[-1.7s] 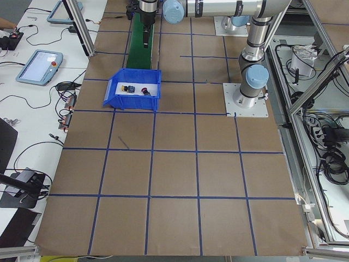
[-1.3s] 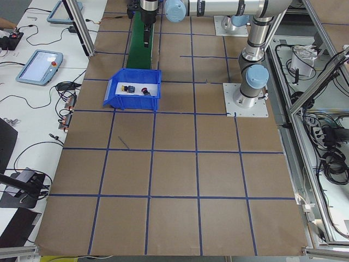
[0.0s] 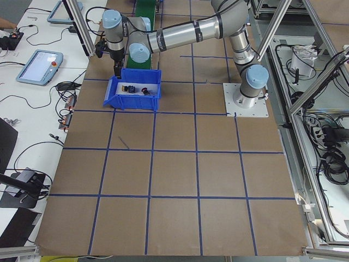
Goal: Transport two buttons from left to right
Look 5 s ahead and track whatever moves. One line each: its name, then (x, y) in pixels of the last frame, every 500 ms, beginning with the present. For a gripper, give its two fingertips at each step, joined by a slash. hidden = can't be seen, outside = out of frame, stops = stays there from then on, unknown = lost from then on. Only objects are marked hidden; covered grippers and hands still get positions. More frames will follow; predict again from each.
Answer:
yellow push button: (128, 89) (128, 89) (128, 89) (128, 89) (128, 89) (128, 89) (128, 89) (127, 85) (128, 74) (129, 60) (130, 47)
robot's left gripper: (120, 79)/(121, 68) (121, 86)/(122, 74) (123, 88)/(124, 78) (126, 92)/(126, 82) (126, 92)/(127, 83) (127, 92)/(127, 85) (127, 94)/(128, 86) (124, 88)/(124, 84) (124, 72)/(125, 68) (128, 54)/(128, 50) (127, 48)/(127, 44)

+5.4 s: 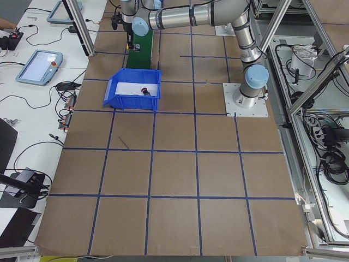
yellow push button: (134, 47) (133, 51) (133, 55) (133, 53) (134, 52) (134, 51) hidden hidden hidden hidden (135, 44)
robot's left gripper: (131, 49)/(131, 45) (132, 53)/(132, 50) (132, 54)/(132, 48) (126, 55)/(128, 44) (121, 69)/(126, 58) (124, 74)/(134, 65) (129, 79)/(141, 71) (134, 84)/(145, 77) (137, 88)/(146, 82) (140, 92)/(148, 85) (142, 94)/(150, 87)

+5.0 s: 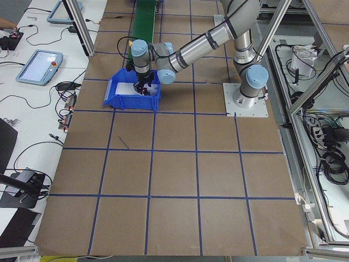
yellow push button: (135, 44) (135, 42) (135, 41) (136, 39) (136, 38) (136, 37) hidden hidden hidden hidden hidden
red push button: (146, 92) (146, 92) (146, 92) (146, 92) (145, 91) (144, 87) (140, 71) (140, 64) (140, 58) (139, 52) (137, 53)
robot's left gripper: (142, 94)/(150, 87) (142, 94)/(149, 88) (142, 95)/(150, 88) (143, 95)/(148, 90) (142, 93)/(146, 90) (138, 86)/(142, 82) (135, 72)/(138, 68) (133, 60)/(135, 56) (136, 53)/(137, 48) (136, 54)/(137, 50) (135, 55)/(135, 51)
robot's right gripper: outside (154, 15)/(154, 8) (146, 27)/(147, 19) (141, 33)/(142, 25) (140, 36)/(140, 28) (139, 38)/(140, 31) (139, 38)/(139, 34) (138, 31)/(138, 28) (140, 15)/(139, 12) (149, 2)/outside outside

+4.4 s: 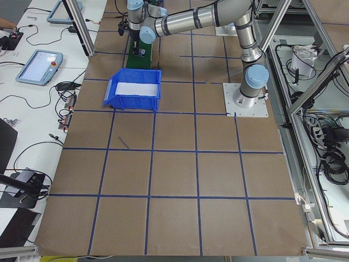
red push button: (140, 52) (137, 53) (135, 53) (134, 54) (133, 54) (131, 54) (131, 52) (132, 51) (132, 49) (132, 48) (132, 46)
robot's left gripper: (136, 54)/(137, 50) (135, 55)/(135, 51) (132, 55)/(133, 51) (133, 57)/(134, 49) (132, 58)/(134, 48) (128, 57)/(133, 49) (129, 57)/(136, 49) (138, 53)/(146, 46) (152, 56)/(159, 47) (152, 59)/(159, 49) (153, 61)/(159, 52)
robot's right gripper: (148, 3)/outside outside outside outside outside outside outside outside outside outside outside

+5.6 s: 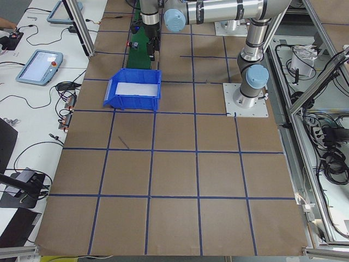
red push button: (133, 45) (133, 43) (133, 42) (133, 40) (133, 39) (134, 37) (134, 36) (134, 35) (135, 34) stops
robot's right gripper: outside outside outside outside outside outside outside outside (142, 1)/outside (139, 12)/(139, 5) (135, 24)/(137, 17)

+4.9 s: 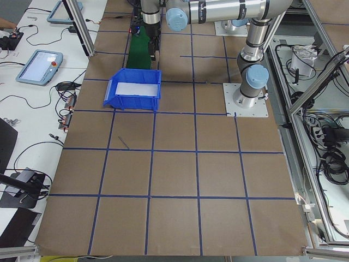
robot's left gripper: (154, 61)/(157, 51) (153, 60)/(156, 51) (154, 59)/(157, 50) (155, 54)/(158, 45) (156, 49)/(158, 40) stops
robot's right gripper: (136, 22)/(137, 15) (135, 27)/(137, 20) (135, 28)/(138, 21) (135, 30)/(137, 23) (134, 29)/(135, 26) (134, 20)/(135, 17) (141, 1)/outside outside outside outside outside

